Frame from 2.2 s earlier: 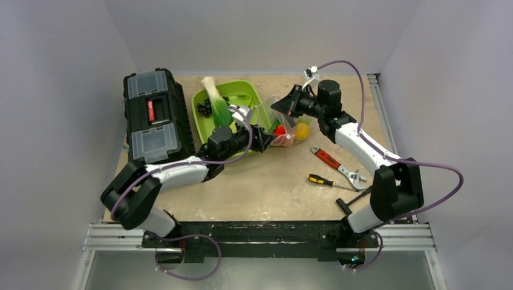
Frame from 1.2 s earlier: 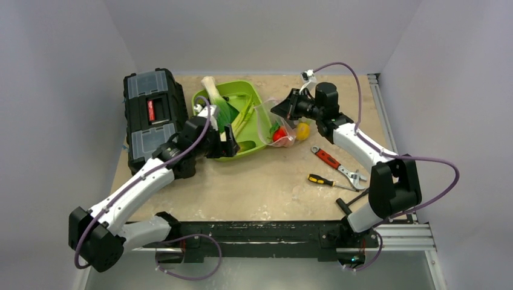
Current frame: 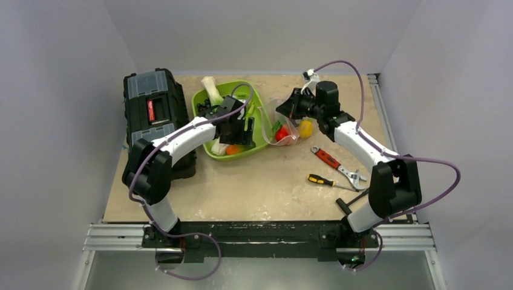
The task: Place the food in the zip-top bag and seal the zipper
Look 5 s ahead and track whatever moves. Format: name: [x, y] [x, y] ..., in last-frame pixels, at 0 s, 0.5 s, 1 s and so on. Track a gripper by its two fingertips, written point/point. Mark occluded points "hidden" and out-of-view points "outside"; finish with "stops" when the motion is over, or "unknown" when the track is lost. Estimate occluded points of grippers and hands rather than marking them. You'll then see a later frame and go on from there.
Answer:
orange-green mango: [239, 148] [240, 148] [244, 148] [246, 147] [240, 146] [245, 147] [260, 148] [271, 135] [275, 123] [276, 123] [283, 132]
robot's left gripper: [234, 143]/[251, 145] [231, 151]/[248, 153] [231, 151]/[250, 154] [241, 142]/[252, 144] [236, 141]/[246, 143] [236, 135]/[246, 136] [259, 141]/[268, 140] [272, 128]/[280, 124] [271, 112]/[277, 105] [268, 117]/[278, 107] [272, 116]/[283, 115]
robot's right gripper: [277, 109]/[278, 109] [277, 108]/[277, 108] [276, 109]/[276, 109] [275, 109]/[275, 109] [275, 109]/[275, 109] [274, 111]/[274, 111] [273, 110]/[274, 110] [274, 109]/[274, 109] [274, 108]/[274, 108] [278, 106]/[278, 106] [291, 106]/[291, 106]

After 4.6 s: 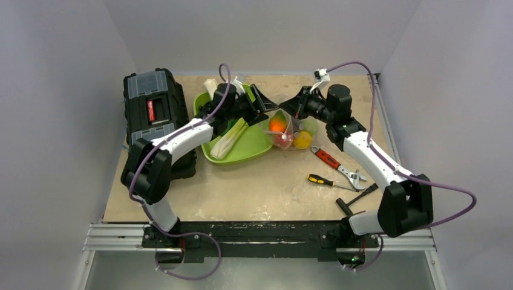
clear zip-top bag: [291, 128] [290, 135] [277, 165] [256, 184] [248, 186] [238, 178] [226, 175] [224, 169] [225, 173] [230, 175] [237, 180]
orange-green mango: [277, 123] [285, 135] [270, 165] [253, 188] [244, 184] [227, 168] [222, 165] [220, 160] [215, 165] [216, 169] [222, 173]
robot's left gripper: [268, 116]/[279, 107] [265, 122]/[275, 124] [250, 185]/[256, 188] [223, 190]/[229, 194] [232, 197]/[237, 195] [222, 175]/[222, 175] [211, 167]/[212, 166] [215, 161]/[216, 161] [210, 160]/[211, 160] [192, 157]/[206, 170] [231, 154]/[236, 181]
robot's right gripper: [280, 105]/[280, 105] [291, 109]/[292, 109] [273, 140]/[273, 139] [248, 170]/[248, 170] [238, 166]/[238, 166] [231, 166]/[234, 161] [237, 188]/[242, 160] [231, 185]/[238, 159] [229, 164]/[230, 162] [234, 160]/[234, 159] [239, 171]/[239, 170]

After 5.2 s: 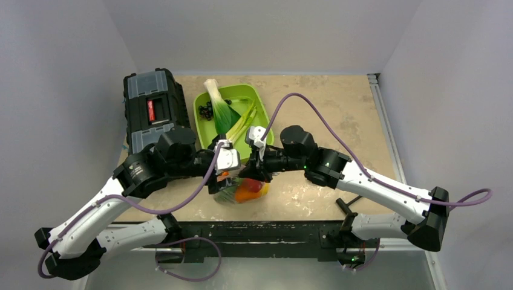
robot's left gripper: [236, 156]/[239, 182] [238, 166]/[238, 168] [234, 167]/[234, 168] [234, 173]/[234, 174] [238, 173]/[238, 179] [258, 155]/[259, 178] [261, 158]/[262, 172] [259, 167]/[259, 168] stops
robot's right gripper: [239, 174]/[240, 173] [240, 175]/[244, 163] [258, 178]/[271, 157] [262, 175]/[263, 153] [260, 173]/[260, 172] [263, 166]/[262, 165] [262, 164]/[262, 163] [262, 170]/[263, 157] [270, 171]/[271, 159] [267, 170]/[268, 165] [267, 169]/[267, 167]

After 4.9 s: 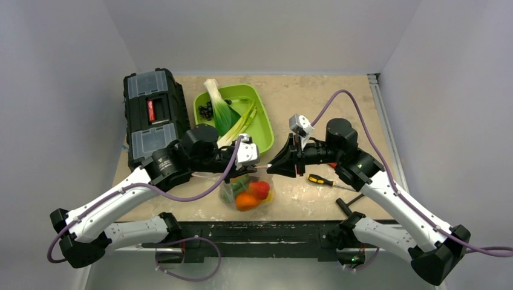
robot's left gripper: [257, 169]/[257, 170] [257, 168]/[257, 169] [257, 169]/[258, 170] [258, 169]/[258, 170] [257, 170]/[257, 171] [256, 170]/[257, 172] [260, 170]/[260, 180] [260, 172]/[261, 173] [260, 172]/[261, 173] stops
robot's right gripper: [267, 170]/[267, 165] [266, 171]/[266, 169] [254, 176]/[254, 174] [265, 171]/[268, 161] [266, 174]/[268, 161] [267, 171]/[268, 167] [267, 170]/[267, 168] [267, 172]/[268, 165] [266, 167]/[266, 164] [263, 169]/[264, 168] [255, 170]/[255, 169]

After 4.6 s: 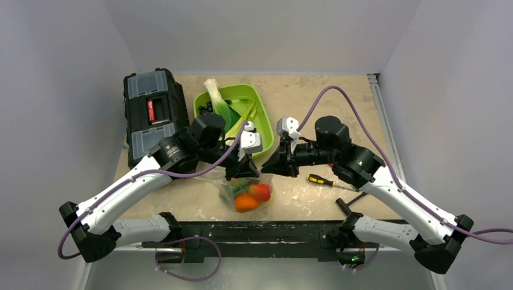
robot's left gripper: [259, 174]/[259, 175] [258, 175]/[258, 176] [260, 174]/[260, 175] [260, 174]/[260, 175] [261, 174]/[261, 175] [262, 163]/[263, 179] [265, 160]/[265, 169] [265, 164]/[265, 166] [263, 157]/[263, 158] [256, 162]/[256, 164] [255, 167]/[255, 168]
robot's right gripper: [261, 168]/[261, 167] [256, 173]/[256, 166] [271, 172]/[274, 163] [266, 173]/[266, 171] [264, 172]/[264, 170] [266, 169]/[266, 168] [263, 169]/[263, 168] [264, 167]/[265, 166] [276, 155]/[277, 155] [280, 158]/[283, 156] [264, 172]/[274, 154]

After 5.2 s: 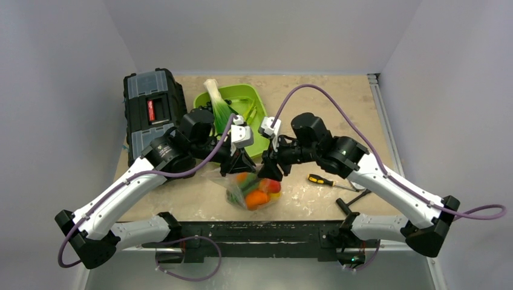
clear zip-top bag: [249, 186] [255, 180] [263, 175] [265, 175] [265, 176] [268, 173] [281, 153] [300, 138] [321, 125] [331, 116] [322, 115]
orange-green mango: [241, 177] [243, 171] [250, 169] [251, 170] [249, 172] [254, 168] [274, 152] [303, 137] [334, 124] [351, 113] [343, 111]
robot's left gripper: [255, 167]/[255, 169] [255, 159]/[256, 161] [248, 160]/[248, 162] [228, 167]/[228, 169] [226, 170]/[227, 171] [220, 165]/[227, 179] [183, 137]/[203, 152] [191, 130]/[212, 142] stops
robot's right gripper: [258, 173]/[262, 164] [272, 154]/[272, 154] [286, 149]/[287, 149] [289, 149]/[290, 148] [289, 152]/[289, 152] [291, 148]/[292, 148] [293, 133]/[294, 132] [345, 87]/[346, 87] [369, 74]/[370, 75] [286, 115]/[306, 112] [300, 106]/[326, 103]

